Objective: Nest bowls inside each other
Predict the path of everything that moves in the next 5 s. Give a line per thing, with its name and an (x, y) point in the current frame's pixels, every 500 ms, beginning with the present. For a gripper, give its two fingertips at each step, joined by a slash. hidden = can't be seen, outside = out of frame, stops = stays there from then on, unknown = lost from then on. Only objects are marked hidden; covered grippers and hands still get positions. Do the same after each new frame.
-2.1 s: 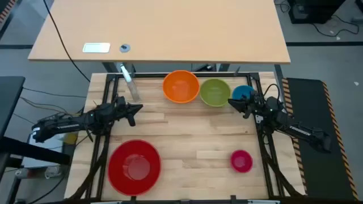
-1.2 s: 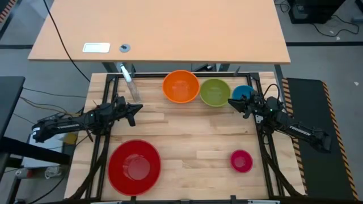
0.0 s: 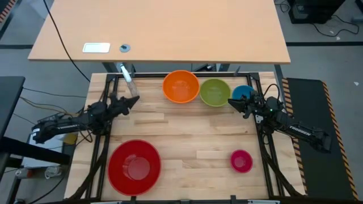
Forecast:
orange bowl: (181, 87) (181, 87) (181, 87) (181, 87) (181, 87) (181, 87) (181, 89) (181, 103) (170, 124) (160, 128) (156, 125)
robot's left gripper: (139, 96)/(139, 97) (134, 89)/(134, 89) (133, 79)/(133, 79) (146, 90)/(147, 91) (149, 95)/(150, 96) (148, 96)/(150, 97) (148, 96)/(150, 97) (150, 93)/(151, 95) (149, 89)/(148, 92) (144, 88)/(145, 91) (143, 103)/(146, 106)
robot's right gripper: (228, 101)/(228, 100) (234, 89)/(233, 89) (223, 85)/(223, 83) (196, 84)/(198, 82) (189, 74)/(192, 71) (193, 80)/(197, 76) (193, 81)/(195, 80) (188, 90)/(188, 89) (174, 104)/(175, 103) (166, 115)/(166, 114) (169, 104)/(170, 103)

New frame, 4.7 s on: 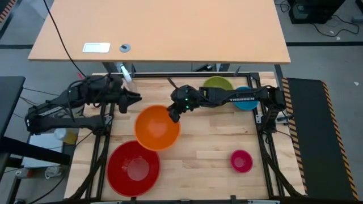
orange bowl: (157, 127) (156, 123) (154, 124) (151, 128) (148, 132) (136, 158) (131, 170) (134, 170) stops
robot's left gripper: (140, 96)/(142, 99) (142, 102)/(146, 105) (141, 106)/(146, 109) (144, 108)/(145, 109) (137, 115)/(137, 115) (131, 142)/(131, 142) (133, 148)/(134, 152) (132, 139)/(133, 150) (148, 121)/(151, 128) (156, 113)/(159, 118) (162, 108)/(166, 112)
robot's right gripper: (167, 109)/(168, 108) (169, 103)/(169, 102) (166, 98)/(167, 98) (165, 99)/(166, 96) (164, 98)/(165, 93) (162, 88)/(164, 81) (163, 88)/(165, 81) (173, 85)/(175, 79) (195, 76)/(199, 70) (219, 79)/(223, 76) (225, 86)/(229, 83)

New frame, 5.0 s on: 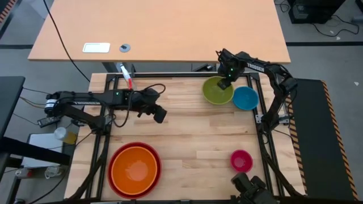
green bowl: (218, 91) (210, 96) (195, 96) (192, 99) (189, 103) (186, 106) (164, 130) (142, 154) (133, 164) (134, 166) (134, 168)
robot's left gripper: (162, 108)/(166, 112) (165, 109)/(170, 112) (174, 102)/(182, 104) (172, 99)/(181, 102) (173, 101)/(174, 101) (173, 102)/(173, 102) (161, 111)/(161, 111) (135, 139)/(135, 139) (132, 150)/(132, 151) (133, 148)/(133, 156) (137, 144)/(137, 154)
robot's right gripper: (225, 86)/(229, 83) (218, 89)/(219, 88) (204, 86)/(204, 86) (198, 90)/(198, 89) (196, 90)/(197, 90) (190, 92)/(194, 88) (193, 77)/(198, 71) (196, 77)/(201, 72) (196, 78)/(201, 73) (196, 78)/(201, 73) (200, 81)/(205, 76)

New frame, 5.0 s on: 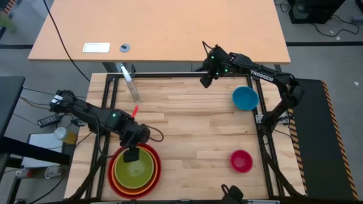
blue bowl: (246, 98) (246, 98) (246, 98) (246, 99) (246, 99) (244, 104) (245, 105) (245, 105) (243, 109) (241, 113) (230, 113)
robot's left gripper: (137, 144)/(137, 154) (156, 121)/(157, 127) (172, 110)/(174, 116) (174, 114)/(175, 120) (173, 119)/(174, 125) stops
robot's right gripper: (200, 81)/(205, 76) (224, 82)/(229, 76) (239, 87)/(244, 82) (241, 92)/(245, 86) (239, 93)/(241, 90) (231, 96)/(231, 96) (233, 91)/(234, 89) (243, 97)/(245, 91) (247, 102)/(248, 98) (246, 102)/(246, 101) (239, 105)/(240, 105)

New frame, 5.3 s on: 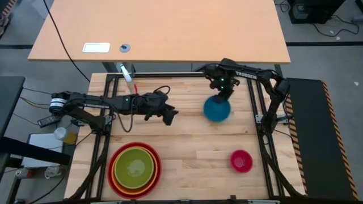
blue bowl: (217, 109) (197, 98) (187, 96) (184, 94) (183, 94) (182, 99) (167, 118) (149, 141) (130, 164) (134, 165) (133, 173)
robot's left gripper: (175, 108)/(178, 111) (174, 95)/(179, 99) (171, 94)/(180, 100) (170, 91)/(177, 95) (173, 93)/(174, 93) (174, 95)/(174, 95) (168, 100)/(168, 100) (149, 116)/(149, 117) (130, 154)/(130, 154) (132, 152)/(132, 152) (132, 161)/(132, 161)
robot's right gripper: (227, 102)/(227, 102) (208, 94)/(208, 94) (198, 93)/(198, 92) (195, 92)/(196, 92) (193, 94)/(194, 93) (188, 93)/(192, 90) (183, 94)/(188, 90) (182, 91)/(186, 86) (185, 85)/(188, 80) (184, 87)/(187, 83) (184, 89)/(187, 85)

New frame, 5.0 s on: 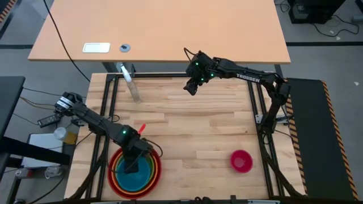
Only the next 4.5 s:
small pink bowl: (241, 161) (241, 161) (241, 161) (241, 161) (241, 161) (241, 161) (241, 161) (241, 161) (240, 161) (225, 138)
robot's left gripper: (132, 161)/(132, 161) (136, 160)/(136, 163) (133, 153)/(133, 162) (146, 133)/(147, 143) (160, 121)/(160, 130) (176, 118)/(174, 124) (167, 121)/(166, 127) (154, 116)/(155, 122) (158, 114)/(161, 120) (170, 110)/(174, 118)
robot's right gripper: (184, 89)/(187, 85) (183, 89)/(186, 85) (182, 92)/(185, 87) (192, 106)/(193, 100) (200, 113)/(200, 105) (223, 135)/(222, 128) (236, 150)/(235, 143) (240, 154)/(239, 148) (241, 153)/(240, 150) (233, 138)/(233, 138)

